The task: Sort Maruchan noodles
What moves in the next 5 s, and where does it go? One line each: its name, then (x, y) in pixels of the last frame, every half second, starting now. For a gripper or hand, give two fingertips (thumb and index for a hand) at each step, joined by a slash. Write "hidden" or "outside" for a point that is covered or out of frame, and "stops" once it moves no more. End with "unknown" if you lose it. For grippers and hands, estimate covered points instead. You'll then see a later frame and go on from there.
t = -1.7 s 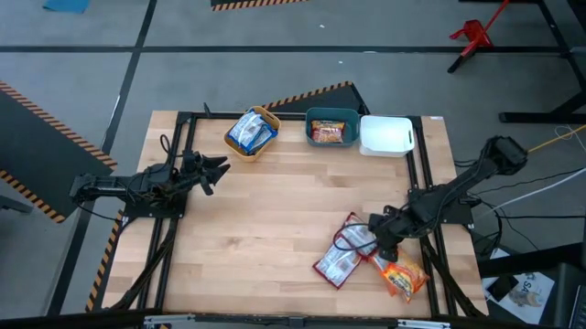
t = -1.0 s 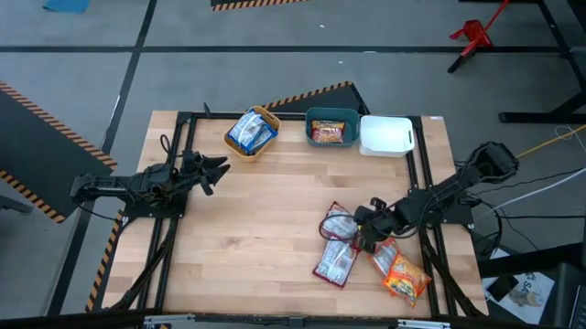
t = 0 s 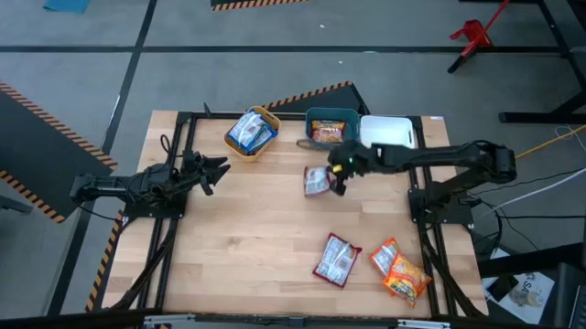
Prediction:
dark red noodle packet: (319, 180) (324, 173) (326, 171) (326, 171) (320, 168) (321, 168) (315, 167) (314, 143) (323, 132) (327, 129) (327, 128)
right gripper: (330, 180)/(329, 174) (335, 164)/(334, 153) (333, 170)/(333, 152) (325, 181)/(332, 157) (322, 178)/(331, 160) (321, 173)/(326, 165) (318, 170)/(322, 164) (320, 151)/(323, 145) (327, 138)/(329, 131) (329, 133)/(331, 127) (326, 133)/(328, 126)

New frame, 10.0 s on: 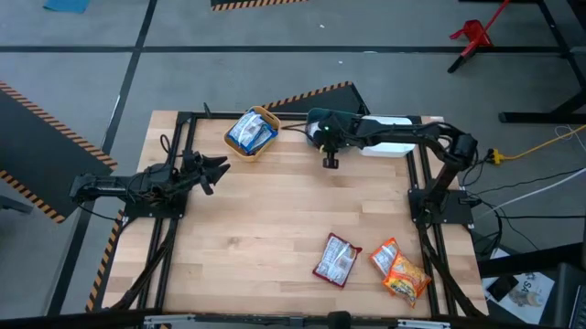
dark red noodle packet: (337, 260) (337, 260) (337, 260) (337, 260) (337, 260) (339, 254) (337, 246) (333, 229) (331, 219) stops
right gripper: (325, 136)/(326, 129) (325, 135)/(326, 128) (338, 181)/(337, 170) (355, 237)/(351, 222) (352, 263)/(344, 241) (349, 258)/(345, 247) (345, 246)/(343, 239) (342, 226)/(340, 219) (343, 213)/(341, 201) (343, 221)/(340, 201) (339, 224)/(337, 206)

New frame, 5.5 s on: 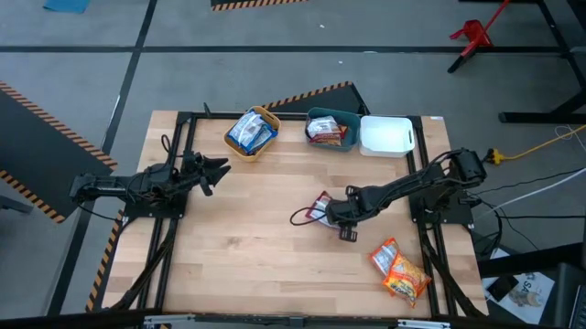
dark red noodle packet: (329, 211) (324, 205) (320, 152) (332, 120) (331, 121) stops
right gripper: (336, 219)/(335, 208) (332, 209)/(332, 202) (331, 155)/(331, 149) (341, 122)/(340, 116) (342, 121)/(340, 113) (343, 120)/(340, 110) (338, 118)/(334, 109) (335, 127)/(332, 120) (335, 123)/(332, 116) (363, 137)/(359, 129) (392, 209)/(389, 200)
human hand: outside outside outside (385, 316)/(393, 309) (383, 312)/(392, 303) (381, 307)/(391, 297) (380, 316)/(386, 310) (375, 312)/(378, 303) (376, 313)/(380, 305) outside outside

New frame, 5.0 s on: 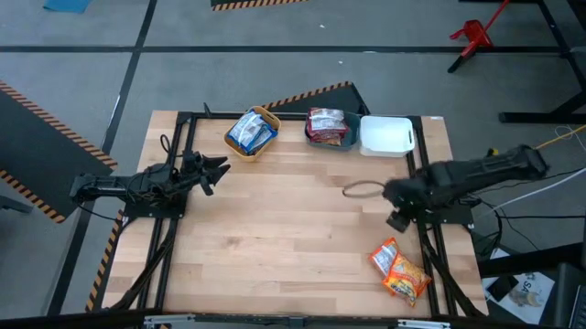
orange and yellow noodle packet: (407, 279) (407, 279) (407, 280) (409, 281) (381, 254) (358, 215) (352, 202) (352, 202) (352, 197) (355, 194) (348, 180)
orange and white noodle packet: (393, 262) (393, 262) (393, 265) (391, 267) (368, 241) (350, 207) (343, 195) (343, 195) (339, 193) (337, 189) (336, 188)
right gripper: (392, 209)/(389, 200) (403, 252)/(397, 243) (405, 277)/(396, 266) (404, 278)/(396, 268) (380, 251)/(375, 242) (360, 211)/(357, 203) (363, 190)/(361, 179) (364, 205)/(363, 187) (358, 206)/(360, 187) (354, 201)/(359, 188) (352, 187)/(355, 180)

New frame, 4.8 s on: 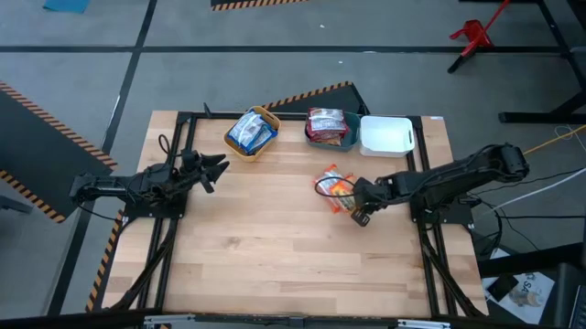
orange and yellow noodle packet: (348, 195) (348, 159) (381, 123) (379, 125) (382, 132) (385, 139) stops
right gripper: (352, 196)/(355, 190) (353, 172)/(355, 165) (377, 136)/(380, 130) (379, 136)/(381, 130) (380, 139)/(382, 131) (380, 141)/(383, 128) (372, 151)/(375, 134) (356, 180)/(356, 160) (346, 193)/(348, 172) (342, 194)/(346, 176) (339, 195)/(344, 178)

